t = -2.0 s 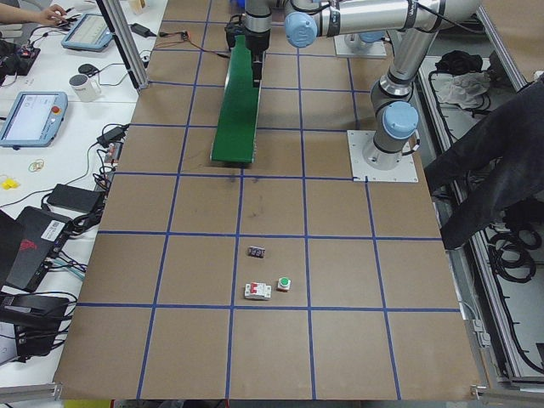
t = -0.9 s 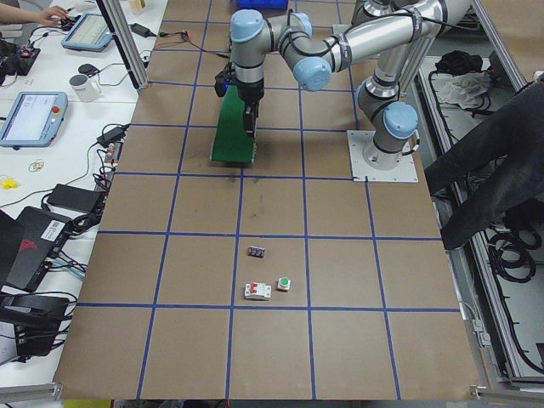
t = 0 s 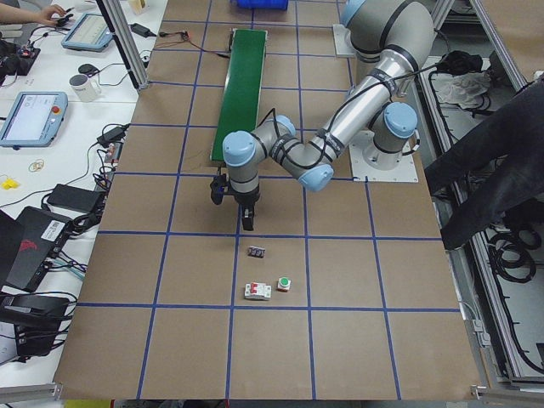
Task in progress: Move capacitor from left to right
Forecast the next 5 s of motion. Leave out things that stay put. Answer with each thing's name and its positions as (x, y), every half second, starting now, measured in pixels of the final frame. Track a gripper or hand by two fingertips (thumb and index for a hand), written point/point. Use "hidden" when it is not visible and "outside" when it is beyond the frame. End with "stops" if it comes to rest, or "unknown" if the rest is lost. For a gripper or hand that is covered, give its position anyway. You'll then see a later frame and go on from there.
small dark cylindrical capacitor: (256, 252) (256, 252) (256, 252) (255, 251) (243, 216) (229, 171) (221, 141) (222, 143) (223, 143) (225, 141) (227, 132)
robot's left gripper: (251, 230)/(252, 207) (259, 255)/(259, 231) (261, 261)/(261, 238) (260, 255)/(260, 245) (252, 243)/(253, 234) (232, 187)/(233, 179) (225, 148)/(226, 141) (226, 149)/(227, 142) (228, 147)/(229, 140) (228, 147)/(230, 135) (231, 127)/(232, 109)

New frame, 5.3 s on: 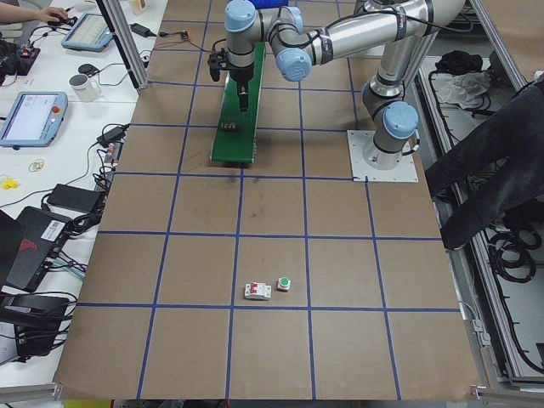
small dark cylindrical capacitor: (229, 127) (230, 119) (231, 112) (232, 104) (233, 98) (234, 91) (235, 84) (236, 79) hidden hidden hidden
person's hand: (58, 21)/(67, 19) (58, 22)/(69, 18) (59, 22)/(70, 17) (53, 25)/(64, 19) (40, 30)/(50, 25) (26, 35)/(37, 31) (19, 38)/(30, 35) stops
robot's left gripper: (244, 111)/(242, 92) (250, 111)/(247, 91) (251, 113)/(248, 93) (251, 112)/(248, 92) (252, 114)/(248, 95) (253, 117)/(250, 99) stops
robot's right gripper: outside outside outside outside outside (256, 3)/outside (241, 19)/(243, 9) (242, 33)/(244, 24) (244, 39)/(247, 31) stops

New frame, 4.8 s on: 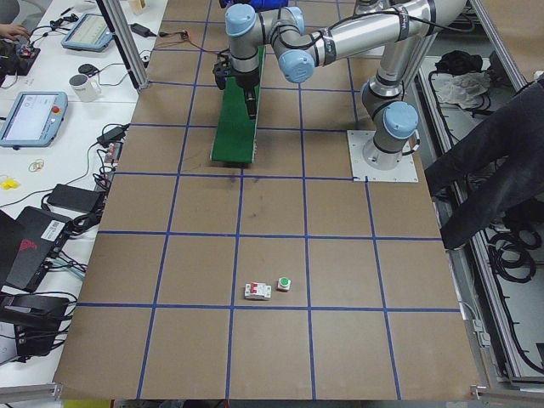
robot's right gripper: (245, 40)/(247, 33) (243, 40)/(246, 33) (241, 42)/(244, 34) (243, 42)/(245, 34) (244, 39)/(245, 35) (237, 19)/(237, 15) outside outside outside outside outside

